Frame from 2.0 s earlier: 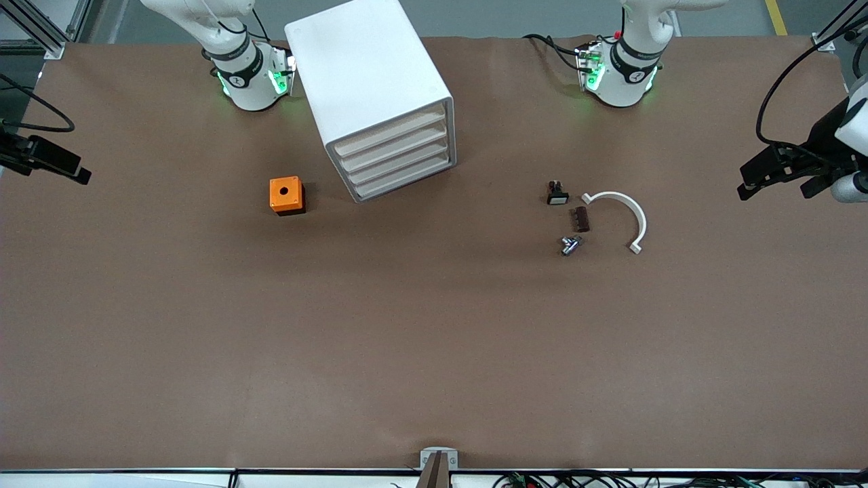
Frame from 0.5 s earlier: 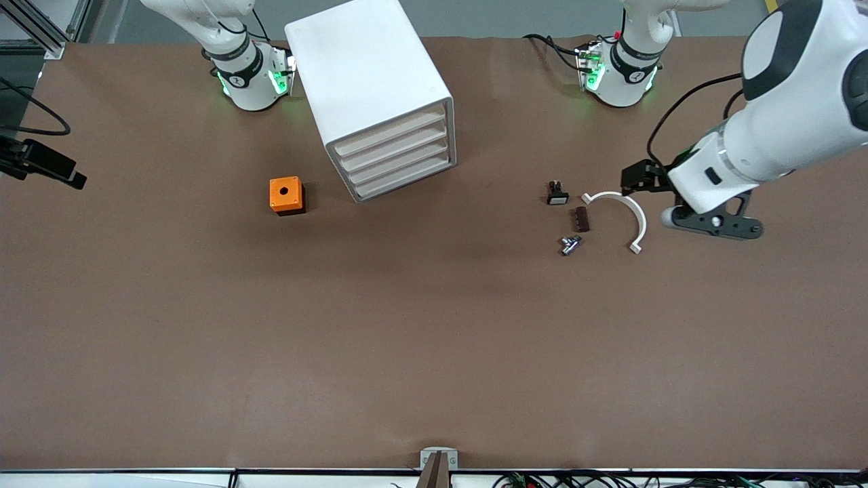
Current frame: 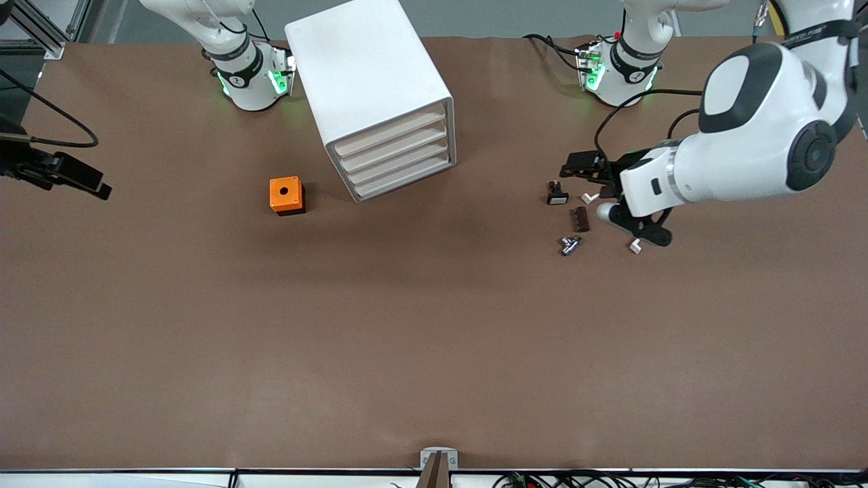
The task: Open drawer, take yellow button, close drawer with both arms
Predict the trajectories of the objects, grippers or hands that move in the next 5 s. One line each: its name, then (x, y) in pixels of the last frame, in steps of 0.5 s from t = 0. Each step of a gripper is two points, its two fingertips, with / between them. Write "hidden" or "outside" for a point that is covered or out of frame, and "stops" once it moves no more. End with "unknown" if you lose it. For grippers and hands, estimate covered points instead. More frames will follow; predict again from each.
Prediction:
white top drawer: (369, 75) (369, 75) (369, 75) (369, 75) (369, 75) (369, 75) (369, 75) (369, 75) (378, 97) (389, 127) (398, 151)
yellow button with black body: hidden hidden hidden hidden hidden hidden hidden hidden (378, 138) (384, 154) (395, 178)
robot's left gripper: (560, 173)/(595, 192) (476, 161)/(503, 184) (459, 156)/(474, 182) (434, 145)/(445, 167) (411, 133)/(418, 151) (400, 129)/(406, 144) (394, 125)/(398, 135) (394, 128)/(395, 132) (398, 144)/(400, 148) (409, 176)/(410, 179) (423, 204)/(424, 207)
robot's right gripper: (56, 185)/(109, 194) (131, 181)/(178, 199) (186, 179)/(225, 208) (201, 175)/(236, 209) (220, 168)/(253, 204) (222, 168)/(255, 204) (222, 168)/(255, 204) (222, 168)/(255, 204) (233, 165)/(266, 201) (274, 154)/(304, 191) (339, 140)/(365, 178)

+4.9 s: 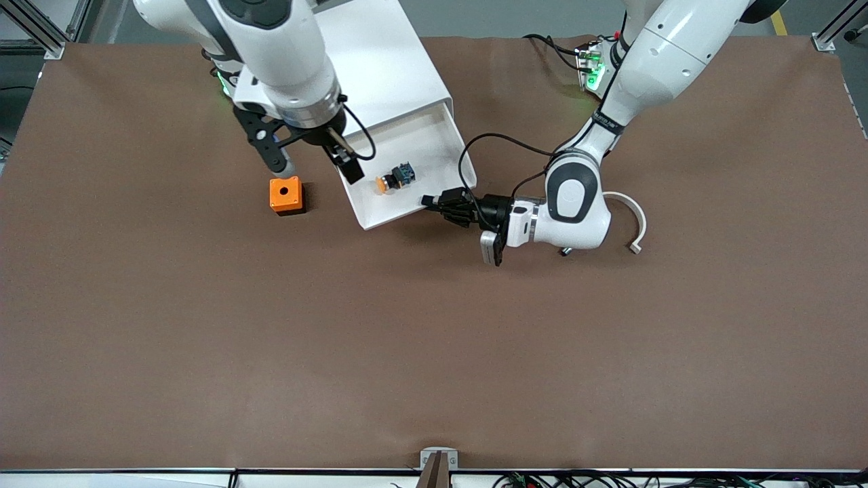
yellow button with black body: (395, 178) (396, 180) (396, 180) (396, 180) (396, 180) (396, 180) (386, 179) (354, 176) (253, 196) (141, 236) (102, 271)
robot's left gripper: (421, 201)/(423, 204) (421, 205)/(425, 211) (435, 214)/(453, 223) (455, 222)/(481, 228) (491, 226)/(528, 230) (525, 247)/(567, 243) (540, 258)/(581, 244) (517, 267)/(557, 250) (460, 264)/(497, 249) (433, 244)/(469, 231) (412, 223)/(449, 211)
robot's right gripper: (326, 140)/(352, 178) (374, 156)/(397, 193) (376, 171)/(397, 207) (382, 163)/(403, 199) (390, 159)/(411, 193) (392, 164)/(410, 192) (396, 172)/(406, 187) (358, 163)/(367, 180) (256, 180)/(273, 195) (141, 223)/(160, 230) (119, 263)/(137, 266)

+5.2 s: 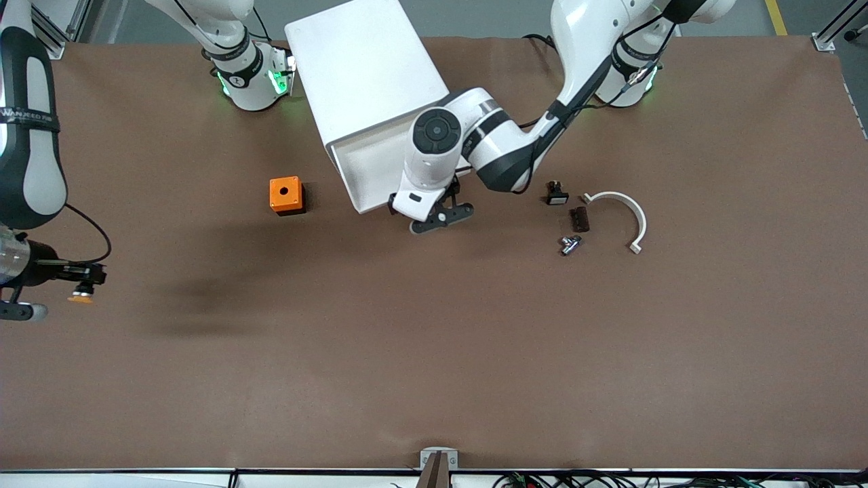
white top drawer: (392, 136) (370, 77) stops
yellow button with black body: (83, 287) (80, 304) (98, 309) (102, 307) (112, 305) stops
robot's left gripper: (403, 211)/(439, 199) (384, 181)/(419, 169) (374, 164)/(409, 153) (372, 163)/(407, 151) (396, 204)/(433, 193) (461, 261)/(500, 253) (540, 288)/(582, 284) (624, 276)/(670, 277) (688, 234)/(739, 232) (719, 197)/(772, 193) (729, 178)/(784, 174)
robot's right gripper: (82, 276)/(102, 278) (78, 295)/(97, 296) (91, 301)/(109, 302) (96, 299)/(113, 300) (108, 299)/(124, 300) (89, 302)/(126, 303) (57, 283)/(102, 286) (63, 260)/(112, 262) (90, 244)/(139, 249) (91, 222)/(142, 229) (56, 211)/(111, 216)

